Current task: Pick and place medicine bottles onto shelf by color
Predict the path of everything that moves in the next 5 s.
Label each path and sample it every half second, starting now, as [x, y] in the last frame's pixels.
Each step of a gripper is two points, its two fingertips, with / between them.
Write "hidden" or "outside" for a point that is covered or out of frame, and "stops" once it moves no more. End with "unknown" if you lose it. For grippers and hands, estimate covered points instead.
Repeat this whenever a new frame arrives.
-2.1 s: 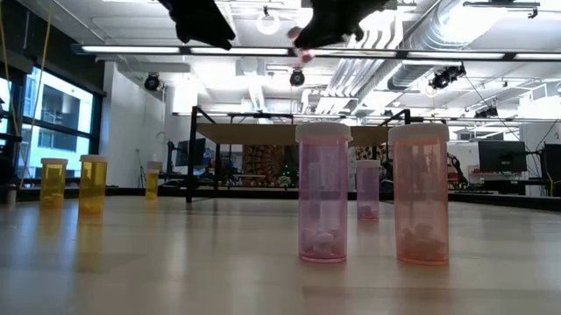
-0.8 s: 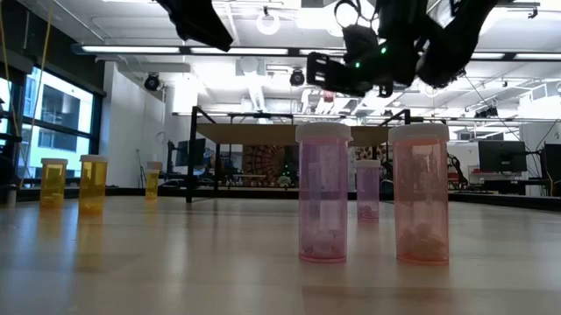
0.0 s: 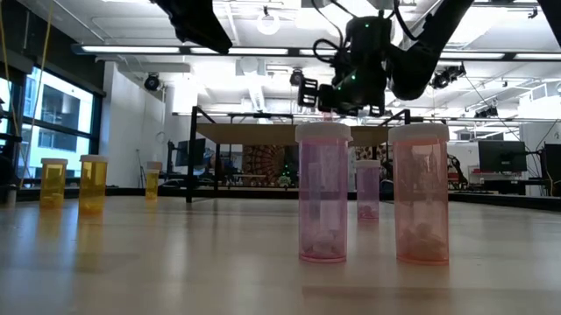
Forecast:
robot's right gripper: [324, 108]/[331, 109] [323, 115]/[329, 116] [321, 119]/[327, 120] [319, 122]/[325, 123] [319, 125]/[328, 126] [319, 124]/[330, 126] [318, 124]/[329, 126] [315, 120]/[330, 123] [311, 110]/[326, 114] [314, 107]/[329, 110] [317, 94]/[332, 97]

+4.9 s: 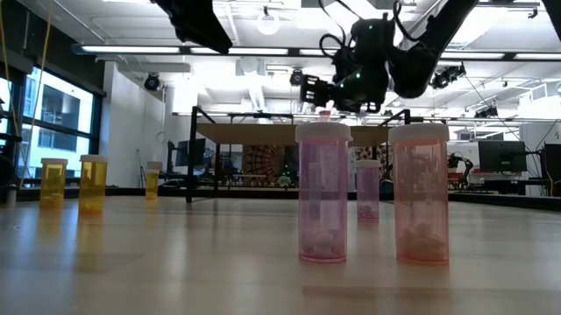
robot's left gripper: [228, 53]/[231, 48] [223, 54]/[226, 49] [205, 55]/[207, 48] [189, 74]/[185, 63] [161, 99]/[150, 87] [126, 123]/[106, 113] [124, 122]/[106, 114] [111, 140]/[90, 134] [109, 162]/[89, 160] [107, 178]/[87, 178] [103, 181]/[91, 182]
robot's right gripper: [317, 101]/[332, 104] [321, 72]/[336, 75] [330, 52]/[345, 56] [335, 50]/[347, 57] [341, 42]/[352, 51] [342, 43]/[352, 52] [342, 45]/[352, 53] stops

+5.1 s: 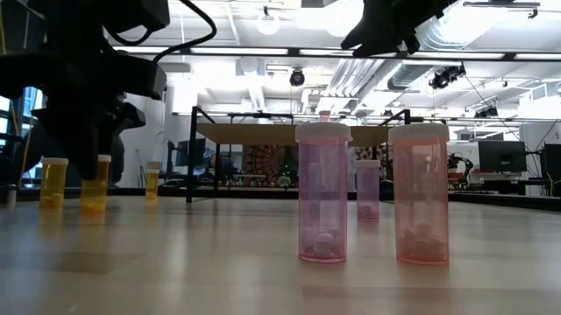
yellow pill bottle: [95, 184] [126, 157] [188, 102] [230, 61] [237, 58] [239, 87] [232, 110] [231, 117] stops
robot's left gripper: [102, 181]/[92, 182] [134, 159]/[125, 157] [198, 97]/[194, 93] [232, 53]/[232, 53] [238, 53]/[239, 54] [238, 86]/[239, 86] [232, 107]/[232, 105] [230, 117]/[230, 116] stops

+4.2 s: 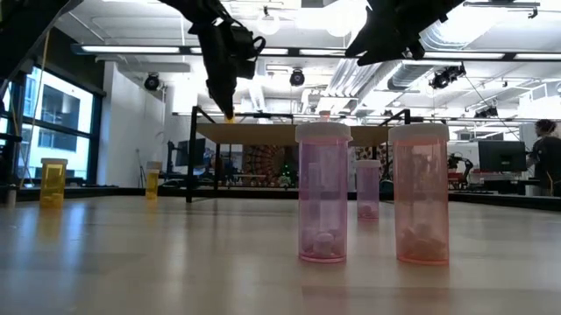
robot's left gripper: [229, 117]/[229, 116] [229, 118]/[229, 116] [230, 118]/[230, 116] [230, 118]/[231, 116] [230, 115]/[231, 114] [236, 107]/[238, 105] [240, 82]/[241, 77] [254, 67]/[251, 52] [243, 58]/[237, 40] [231, 68]/[225, 54] [224, 57]/[217, 39]
robot's right gripper: [347, 57]/[357, 65] [347, 57]/[357, 65] [347, 57]/[357, 65] [347, 57]/[357, 65] [347, 57]/[357, 65] [347, 57]/[357, 65] [346, 53]/[356, 63] [358, 51]/[367, 65] [373, 39]/[380, 58] [381, 53]/[392, 74] [380, 5]/[391, 41]

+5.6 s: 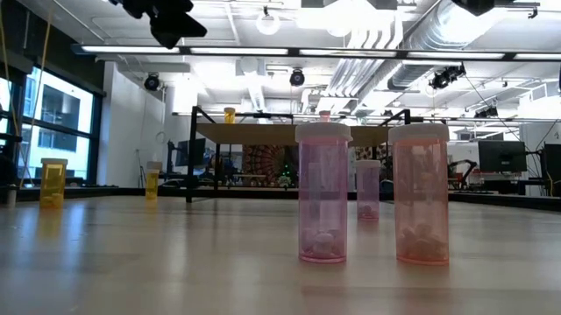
purple pill bottle: [323, 192] [323, 192] [323, 192] [323, 192] [323, 192] [302, 192] [298, 192] [294, 192] stops
robot's right gripper: outside outside [385, 63]/[408, 83] [379, 127]/[404, 136] [378, 175]/[404, 176] [371, 186]/[399, 188] [361, 184]/[389, 186] [363, 178]/[392, 182] [367, 179]/[385, 182] [370, 180]/[384, 182] [370, 186]/[390, 189]

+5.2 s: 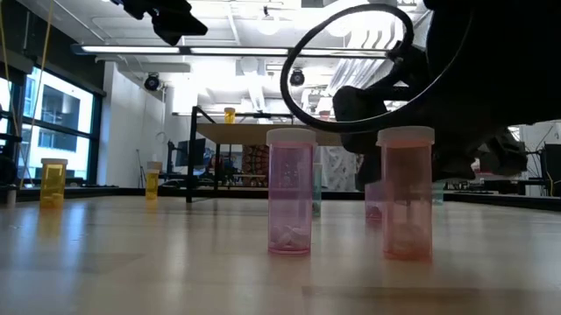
purple pill bottle: [376, 190] [376, 190] [377, 190] [381, 190] [377, 151] [368, 98] [328, 72] [289, 66] [278, 82] [274, 108] [270, 116]
robot's left gripper: [206, 32]/[191, 13] [206, 32]/[191, 13] [206, 32]/[191, 13] [206, 32]/[191, 13] [206, 32]/[191, 13] [208, 37]/[198, 23] [193, 16]/outside stops
robot's right gripper: [366, 179]/[393, 182] [365, 177]/[393, 180] [367, 180]/[392, 182] [373, 180]/[386, 181] [374, 150]/[386, 152] [360, 88]/[370, 90] [323, 64]/[330, 64] [280, 56]/[285, 57] [271, 78]/[276, 79] [271, 103]/[276, 104] [268, 111]/[273, 112]

